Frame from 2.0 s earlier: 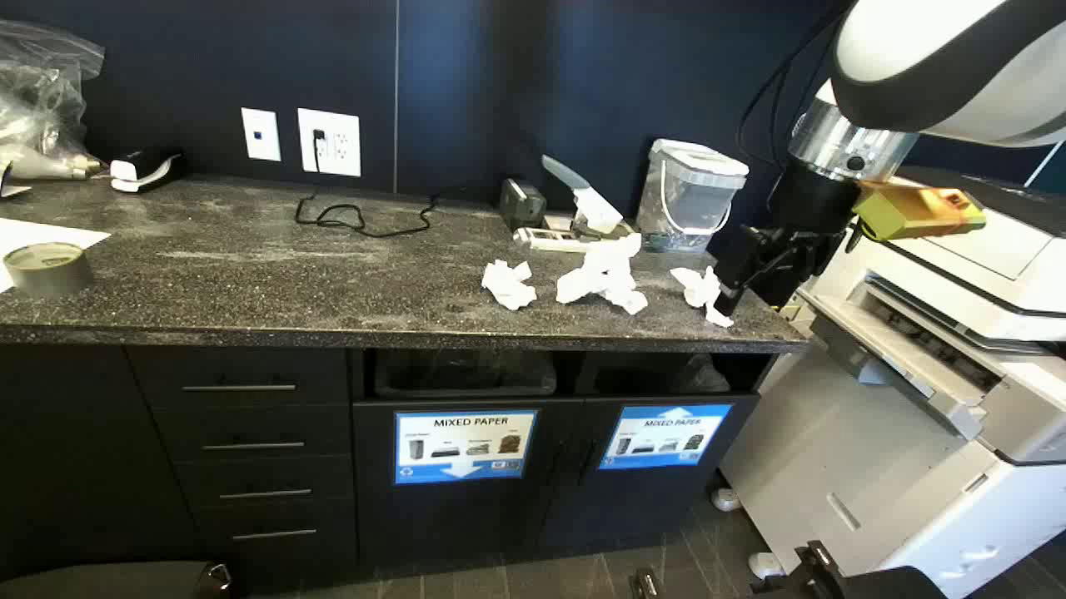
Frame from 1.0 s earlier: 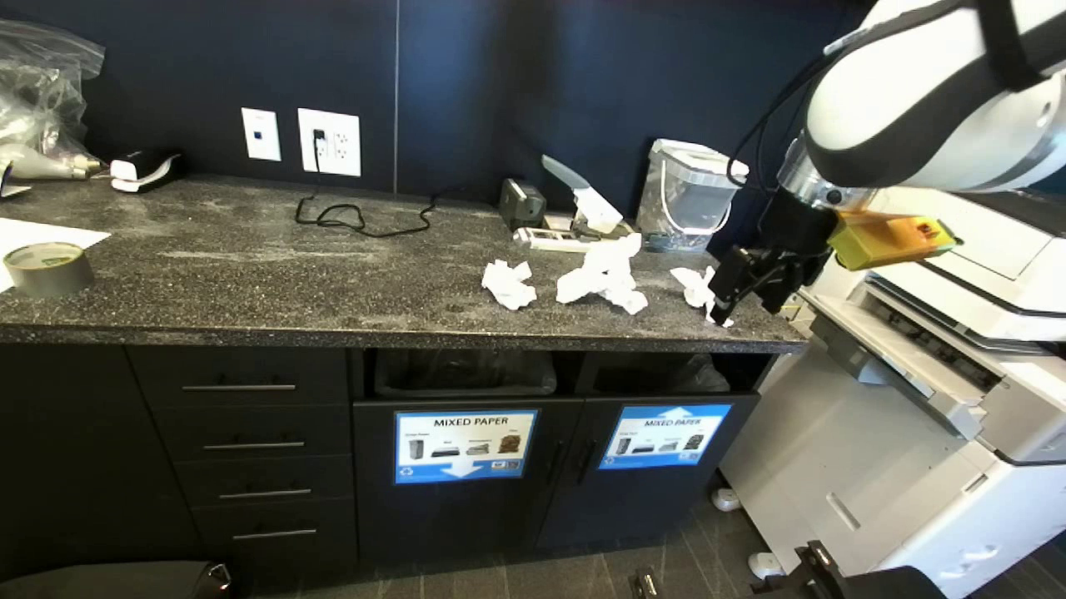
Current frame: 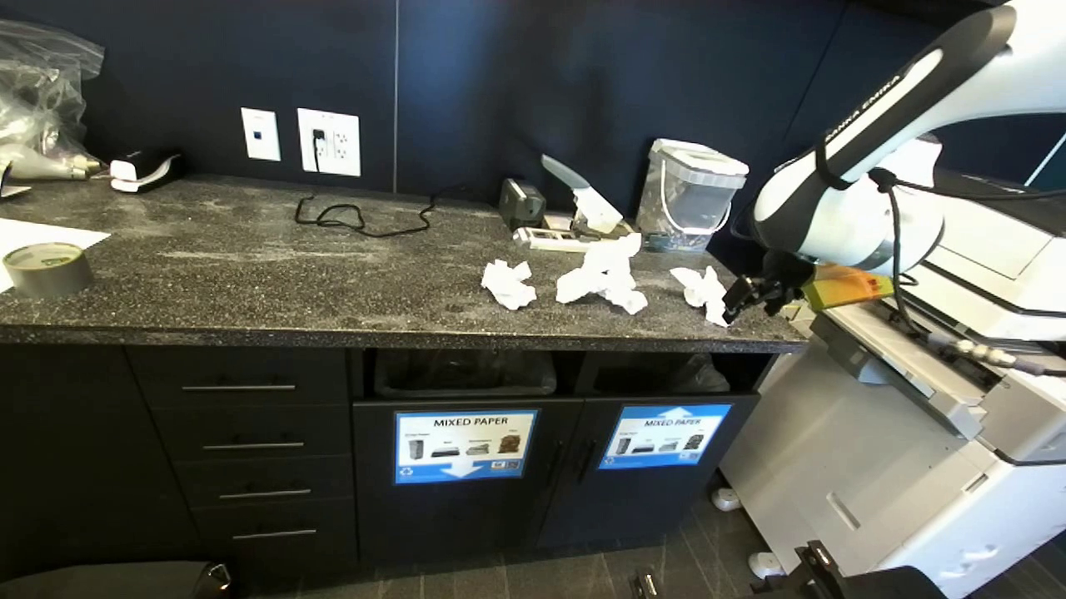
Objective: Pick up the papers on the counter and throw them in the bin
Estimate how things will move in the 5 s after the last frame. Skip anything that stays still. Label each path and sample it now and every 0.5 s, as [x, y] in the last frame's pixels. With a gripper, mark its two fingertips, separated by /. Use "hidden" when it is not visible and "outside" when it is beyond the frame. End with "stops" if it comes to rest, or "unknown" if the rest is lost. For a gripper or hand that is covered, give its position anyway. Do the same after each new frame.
crumpled white paper: [701, 295] [701, 295] [701, 295] [701, 295] [702, 295] [702, 295] [700, 298] [698, 301] [691, 307] [684, 319] [679, 336]
gripper: [766, 311]/[728, 319] [758, 288]/[727, 299] [732, 281]/[708, 291] [726, 293]/[705, 303] [723, 291]/[703, 302] [717, 296]/[705, 303] [711, 299]/[707, 301] [709, 307]/[706, 308] [706, 313]/[703, 315] [698, 323]/[693, 324] [694, 341]/[689, 342]

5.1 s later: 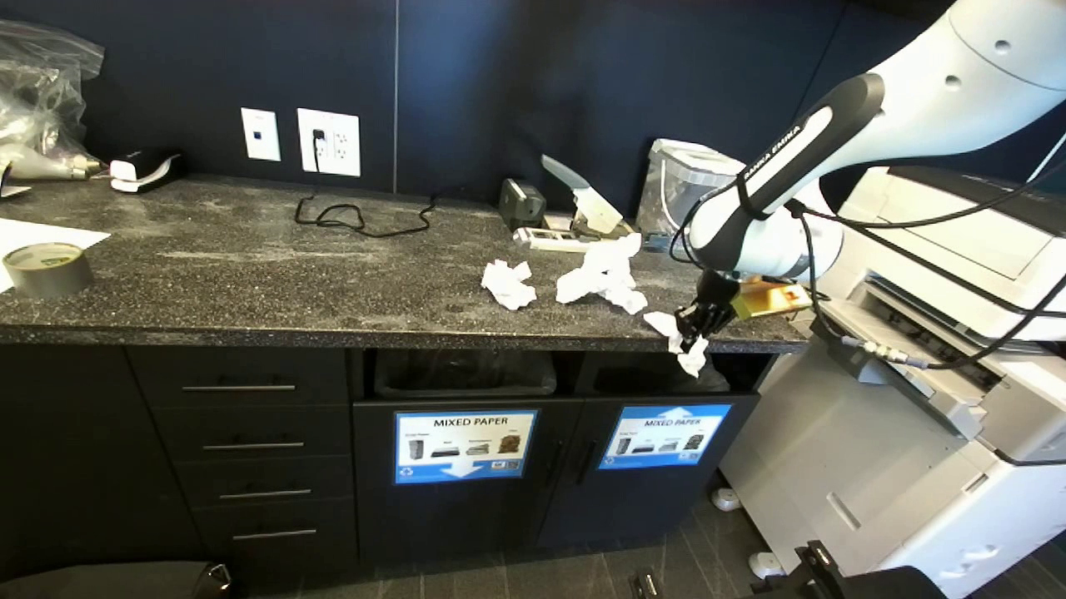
crumpled white paper: [678, 341] [670, 374] [659, 386] [649, 385] [643, 381] [646, 381] [641, 378] [636, 375] [622, 377] [608, 381] hidden
gripper: [691, 348]/[686, 349] [684, 383]/[679, 384] [671, 398]/[666, 398] [658, 393]/[653, 394] [651, 385]/[645, 386] [653, 389]/[647, 389] [648, 380]/[643, 380] [639, 374]/[634, 374] [641, 373]/[623, 373] [652, 373]/[618, 373] [659, 371]/[625, 371]

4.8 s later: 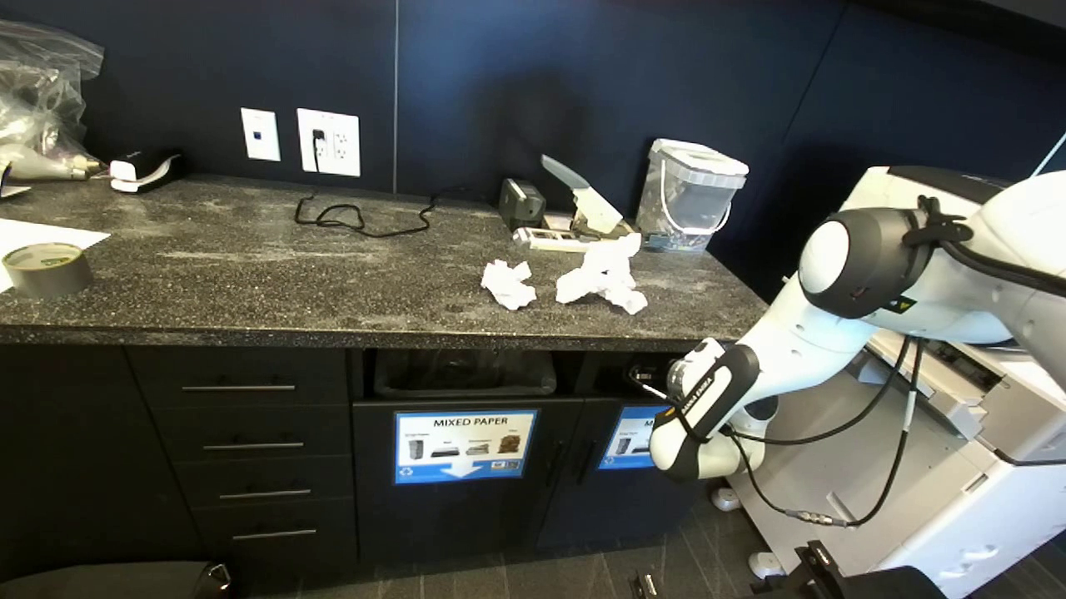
gripper: [655, 371]/[621, 371] [669, 363]/[634, 365] [671, 370]/[635, 374] [682, 350]/[646, 359] [672, 262]/[641, 278] [634, 234]/[612, 254] [598, 250]/[588, 275] [587, 256]/[585, 285] [587, 259]/[592, 291] [590, 268]/[598, 299] [591, 281]/[596, 301]

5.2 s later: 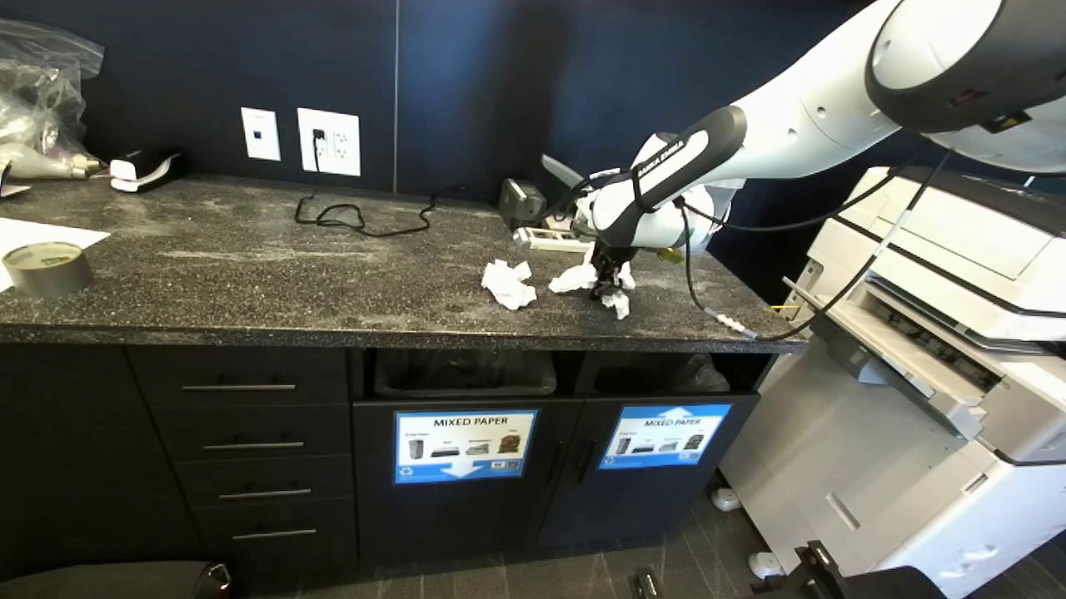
crumpled white paper: [593, 288] [601, 292] [612, 299] [632, 306] [661, 317] [682, 337] [683, 374] [682, 404] [671, 401] [660, 398] [649, 394]
gripper: [591, 285]/[595, 298] [602, 295]/[603, 300] [614, 304]/[614, 307] [634, 312]/[634, 316] [669, 327]/[667, 331] [685, 337]/[682, 339] [689, 369]/[685, 371] [684, 402]/[679, 404] [673, 396]/[667, 397] [670, 402]/[664, 401] [664, 393]/[658, 392]

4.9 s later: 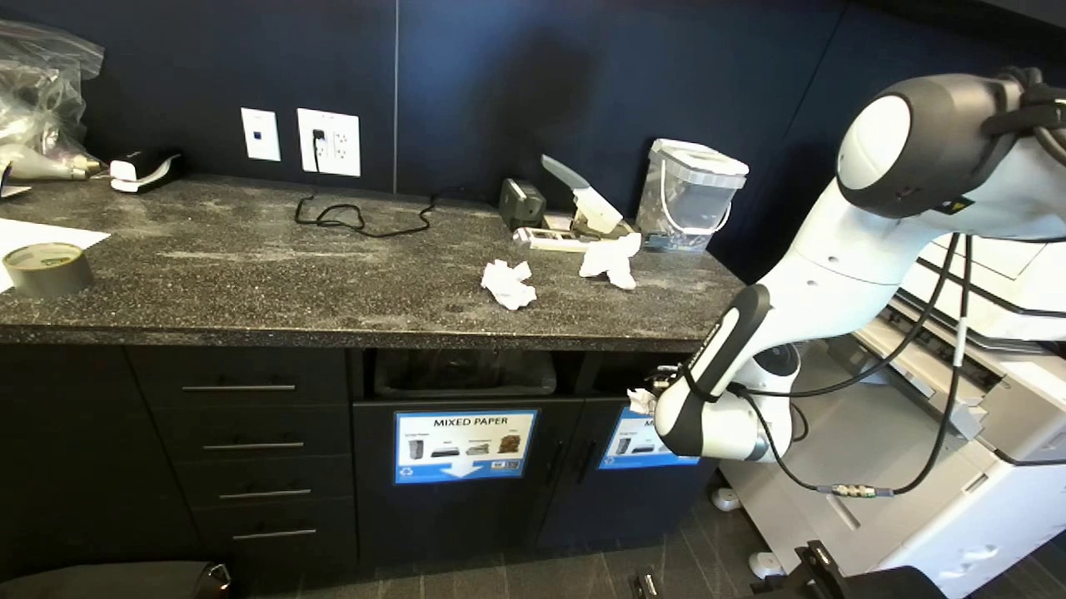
crumpled white paper: [651, 396] [642, 387] [633, 382] [630, 381] hidden hidden hidden hidden hidden hidden hidden
gripper: [666, 396]/[660, 395] [660, 383]/[654, 383] [654, 380]/[649, 379] [653, 379]/[648, 377] [653, 374]/[649, 372] [660, 376]/[640, 369] [665, 373]/[630, 362] [657, 383]/[621, 377] [669, 389]/[631, 389] [703, 340]/[667, 345] [707, 286]/[673, 289]

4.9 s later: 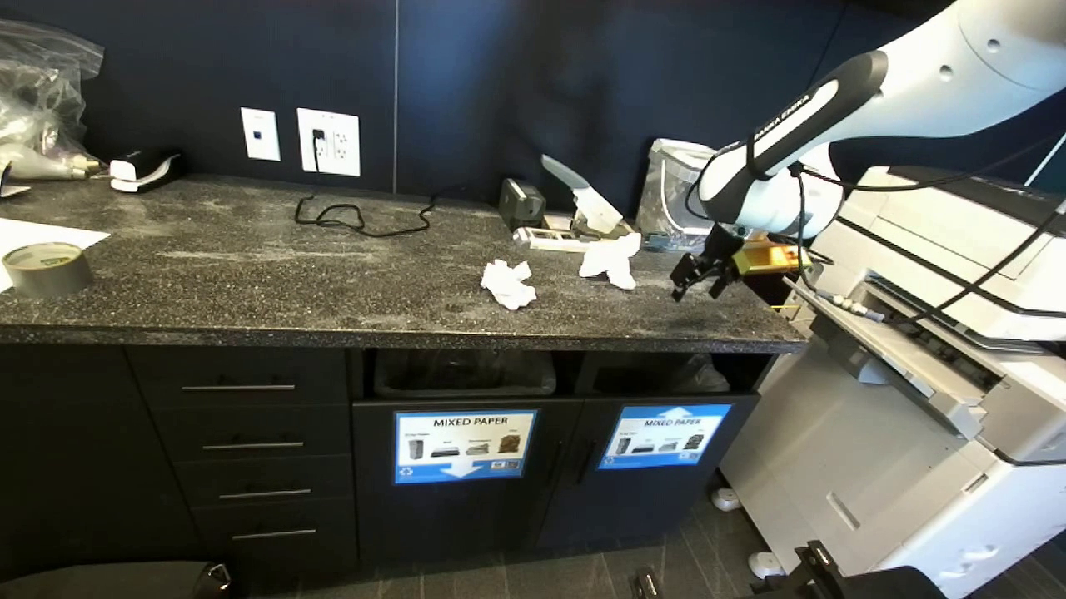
crumpled white paper: [610, 260] [610, 260] [610, 260] [610, 260] [610, 260] [609, 261] [608, 262] [608, 264] [607, 267] [607, 275] [621, 291]
gripper: [712, 294]/[678, 298] [685, 273]/[652, 272] [668, 263]/[635, 257] [641, 260]/[608, 249] [627, 266]/[594, 253] [621, 272]/[588, 261] [619, 273]/[589, 267] [608, 275]/[596, 274] [601, 279]/[596, 280] [603, 288]/[598, 289] [618, 305]/[614, 307]

